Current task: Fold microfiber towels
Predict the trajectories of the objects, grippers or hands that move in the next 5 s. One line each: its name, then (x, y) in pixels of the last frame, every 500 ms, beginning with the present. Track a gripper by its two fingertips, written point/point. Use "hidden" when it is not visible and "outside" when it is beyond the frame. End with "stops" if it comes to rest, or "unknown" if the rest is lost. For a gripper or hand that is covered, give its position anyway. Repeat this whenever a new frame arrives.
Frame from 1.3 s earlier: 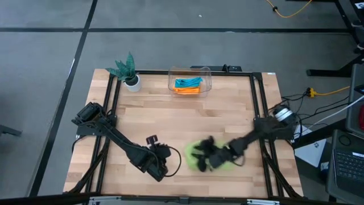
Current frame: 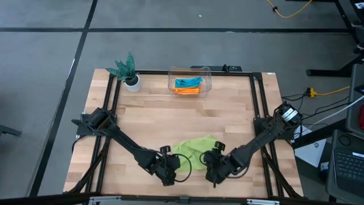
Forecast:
lime green microfiber towel: (197, 154) (197, 153) (198, 153) (198, 153) (198, 152) (198, 152) (198, 152) (198, 152) (199, 150) (199, 148) (200, 146)
robot's left gripper: (176, 163)/(176, 168) (177, 161)/(178, 167) (180, 158)/(181, 163) (182, 157)/(183, 162) (182, 157)/(183, 163) (182, 157)/(183, 162) (183, 156)/(184, 161) (183, 156)/(184, 161) (184, 152)/(186, 157) (185, 147)/(186, 151) (186, 140)/(188, 145)
robot's right gripper: (204, 164)/(206, 156) (206, 163)/(208, 155) (209, 161)/(211, 153) (212, 155)/(214, 147) (210, 151)/(212, 143) (210, 151)/(212, 143) (208, 152)/(211, 145) (207, 153)/(210, 145) (207, 153)/(210, 145) (200, 144)/(204, 137) (198, 140)/(202, 133)

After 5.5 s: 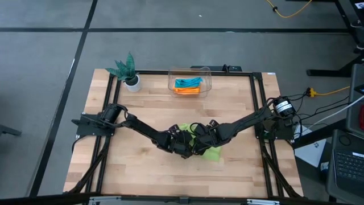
lime green microfiber towel: (199, 143) (199, 143) (199, 143) (199, 143) (199, 143) (200, 143) (199, 146) (198, 148) (200, 151) stops
robot's left gripper: (187, 136)/(189, 140) (187, 136)/(189, 141) (187, 136)/(189, 141) (187, 136)/(189, 141) (187, 137)/(189, 141) (184, 140)/(186, 144) (181, 149)/(182, 154) (180, 154)/(181, 159) (183, 164)/(183, 170) (182, 156)/(183, 162) (181, 159)/(182, 163)
robot's right gripper: (197, 139)/(202, 133) (197, 139)/(202, 133) (197, 139)/(202, 133) (197, 139)/(202, 133) (197, 139)/(202, 133) (206, 144)/(210, 137) (214, 154)/(217, 146) (216, 151)/(219, 146) (218, 150)/(218, 149) (215, 153)/(215, 152) (214, 153)/(215, 153)

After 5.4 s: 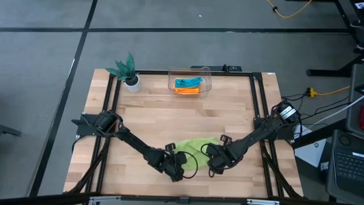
robot's left gripper: (181, 162)/(181, 162) (181, 162)/(181, 162) (182, 162)/(182, 162) (182, 163)/(182, 163) (183, 163)/(183, 163) (183, 162)/(183, 163) (182, 160)/(183, 164) (182, 161)/(183, 165) (179, 161)/(180, 165) (176, 165)/(176, 169) (177, 164)/(175, 167)

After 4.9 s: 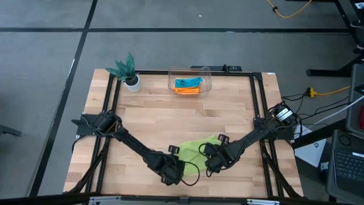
lime green microfiber towel: (199, 155) (199, 155) (199, 155) (199, 155) (199, 155) (198, 157) (197, 159) (196, 159) (197, 159) (196, 159) (190, 159)
robot's left gripper: (178, 162)/(177, 166) (179, 160)/(178, 164) (178, 160)/(177, 164) (177, 162)/(177, 162) (178, 161)/(178, 161) (176, 170)/(176, 170) (174, 174)/(174, 174) (175, 174)/(175, 177) (169, 165)/(168, 168) (162, 145)/(163, 148) (159, 146)/(160, 149)
robot's right gripper: (213, 152)/(213, 151) (213, 152)/(213, 152) (213, 152)/(213, 151) (213, 152)/(213, 151) (214, 150)/(214, 150) (217, 156)/(217, 156) (217, 162)/(218, 162) (217, 166)/(219, 161) (212, 170)/(214, 163) (185, 158)/(188, 154) (186, 159)/(187, 154)

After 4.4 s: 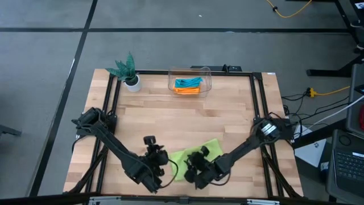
lime green microfiber towel: (197, 159) (191, 159) (186, 159) (185, 157) (186, 155) (183, 150) (179, 144) stops
robot's left gripper: (165, 147)/(166, 151) (159, 146)/(160, 150) (161, 147)/(162, 151) (161, 148)/(162, 152) (163, 151)/(164, 154) (164, 151)/(165, 155) (164, 151)/(165, 155) (164, 152)/(166, 155) (167, 154)/(168, 157) stops
robot's right gripper: (184, 163)/(187, 158) (187, 159)/(189, 154) (174, 164)/(173, 159) (175, 154)/(175, 149) (180, 152)/(184, 148) (177, 149)/(180, 144) (169, 147)/(168, 142) (175, 139)/(176, 134) (176, 138)/(179, 135) (173, 144)/(173, 139) (182, 144)/(182, 138)

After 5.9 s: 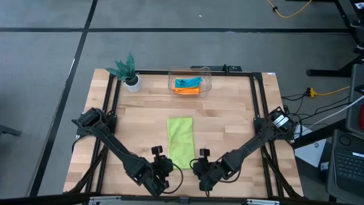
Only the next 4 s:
lime green microfiber towel: (180, 143) (180, 143) (180, 143) (180, 145) (180, 155) (179, 158) (178, 149) (178, 143) (179, 142)
robot's left gripper: (172, 160)/(172, 165) (170, 162)/(172, 171) (170, 165)/(171, 173) (170, 168)/(171, 172) (171, 180)/(171, 180) (170, 173)/(170, 173) (165, 146)/(165, 146) (163, 137)/(163, 137) (168, 125)/(169, 127)
robot's right gripper: (194, 173)/(194, 166) (192, 174)/(192, 164) (190, 174)/(190, 165) (191, 171)/(192, 167) (194, 178)/(194, 178) (189, 169)/(189, 169) (185, 140)/(185, 140) (184, 129)/(185, 128) (191, 127)/(194, 122)

